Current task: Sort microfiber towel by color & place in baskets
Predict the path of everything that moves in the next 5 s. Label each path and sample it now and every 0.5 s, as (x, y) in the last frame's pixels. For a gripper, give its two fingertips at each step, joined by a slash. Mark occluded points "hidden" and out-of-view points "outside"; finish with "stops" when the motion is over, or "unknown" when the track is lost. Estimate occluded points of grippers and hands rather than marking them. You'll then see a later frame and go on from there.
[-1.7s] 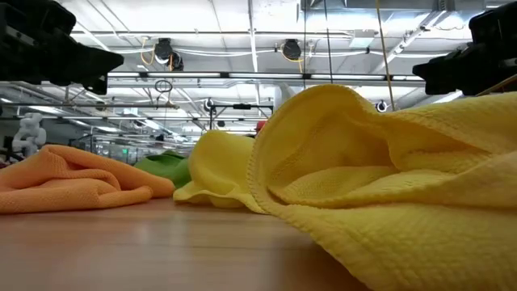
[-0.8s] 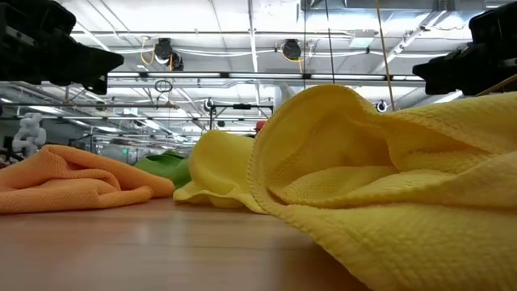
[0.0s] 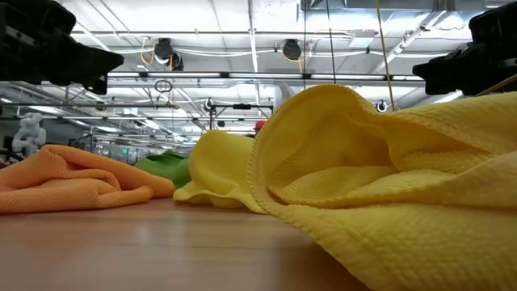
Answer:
robot's left gripper: (121, 64)/(120, 63) (121, 64)/(120, 63) (121, 62)/(121, 62) (121, 61)/(121, 61) (121, 60)/(121, 60) (121, 60)/(121, 60) (126, 58)/(125, 57) (136, 14)/(136, 13) outside outside outside
robot's right gripper: (413, 72)/(413, 72) (413, 72)/(413, 72) (413, 71)/(413, 71) (406, 47)/(406, 47) (398, 4)/(398, 4) outside outside outside (352, 4)/(352, 4) (363, 25)/(363, 25) (379, 71)/(378, 72)

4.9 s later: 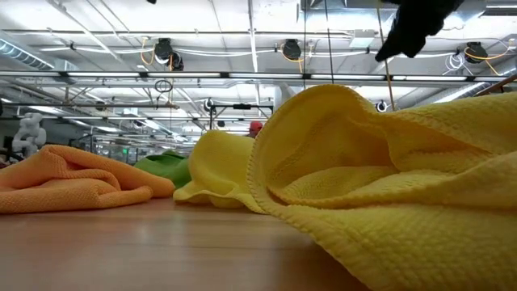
orange microfiber towel: hidden hidden hidden hidden hidden hidden (307, 86) (294, 61) (305, 42) (305, 40) (300, 41)
robot's left gripper: outside (209, 15)/(209, 15) (212, 19)/(212, 19) (215, 30)/(215, 30) (220, 26)/(220, 26) (245, 31)/(245, 30) (274, 25)/(279, 15) (273, 51)/(288, 40) (290, 66)/(312, 64) (301, 78)/(304, 78) (284, 28)/(285, 28)
robot's right gripper: (377, 61)/(377, 61) (383, 115)/(378, 117) (382, 157)/(377, 153) (378, 193)/(373, 185) (368, 187)/(368, 187) (343, 131)/(343, 131) (310, 61)/(310, 61) outside outside outside outside

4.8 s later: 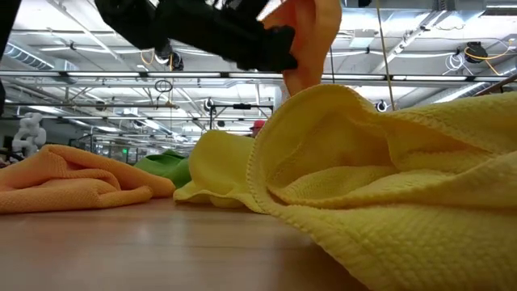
orange microfiber towel: (305, 39) (291, 45) (301, 50) (301, 53) (293, 46) (279, 28) (260, 22) (259, 23) (265, 9) (258, 1) (255, 1)
robot's left gripper: (294, 59)/(294, 59) (268, 8)/(269, 8) (260, 18)/(278, 20) (282, 47)/(287, 47) (279, 12)/(279, 12) outside outside outside (229, 8)/outside (251, 11)/outside outside
robot's right gripper: outside (318, 2)/(318, 2) outside outside (315, 16)/(314, 17) (291, 12)/(286, 28) outside/(262, 12) (263, 9)/(263, 10) outside outside outside

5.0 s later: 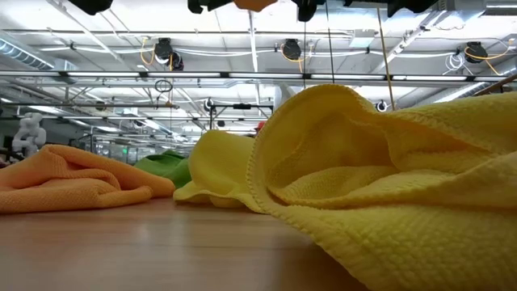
orange microfiber towel: (255, 1) (258, 2) (254, 4) (209, 41) (162, 80) (151, 115) (153, 133) (156, 150) (157, 155) (158, 156) (149, 157)
robot's left gripper: outside outside outside (207, 19)/(208, 19) (159, 68)/(160, 68) (163, 104)/(164, 104) (164, 139)/(166, 139) (158, 151)/(163, 151) (153, 144)/(163, 145) (149, 138)/(159, 140) (135, 124)/(144, 126)
robot's right gripper: outside outside (268, 2)/(268, 16) (306, 24)/(307, 39) (310, 38)/(309, 51) (309, 41)/(307, 53) (307, 47)/(306, 57) (302, 54)/(301, 63) (303, 55)/(301, 64) (303, 56)/(301, 64) (306, 60)/(304, 69)

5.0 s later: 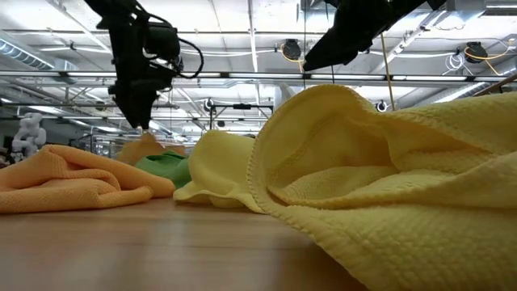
orange microfiber towel: (73, 182) (73, 182) (73, 182) (73, 182) (73, 183) (77, 176) (82, 166) (108, 130) (166, 54) (179, 33) (181, 28)
robot's left gripper: (135, 124)/(144, 126) (137, 107)/(143, 101) (122, 80)/(117, 64) (95, 113)/(68, 97) (89, 165)/(37, 176) (73, 180)/(12, 198) (47, 203)/(39, 207) (152, 76)/(152, 75) outside outside outside
robot's right gripper: (306, 60)/(304, 69) (312, 67)/(309, 75) (309, 68)/(307, 76) (309, 50)/(304, 63) (315, 44)/(308, 59) (315, 45)/(308, 59) (314, 44)/(307, 58) (275, 22)/(266, 39) outside outside outside

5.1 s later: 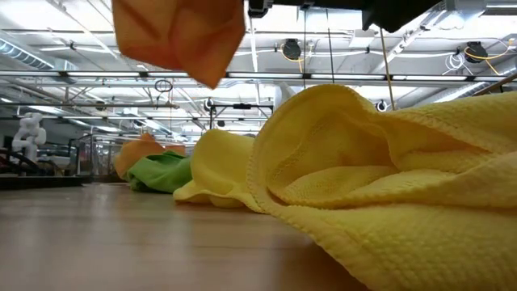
orange microfiber towel: (181, 27) (194, 38) (212, 34) (235, 21) (257, 8) (263, 15) (271, 21) (271, 18) (275, 16) (245, 29) (202, 69)
robot's right gripper: outside outside (205, 14)/(205, 14) outside outside outside outside outside outside (271, 3)/outside outside

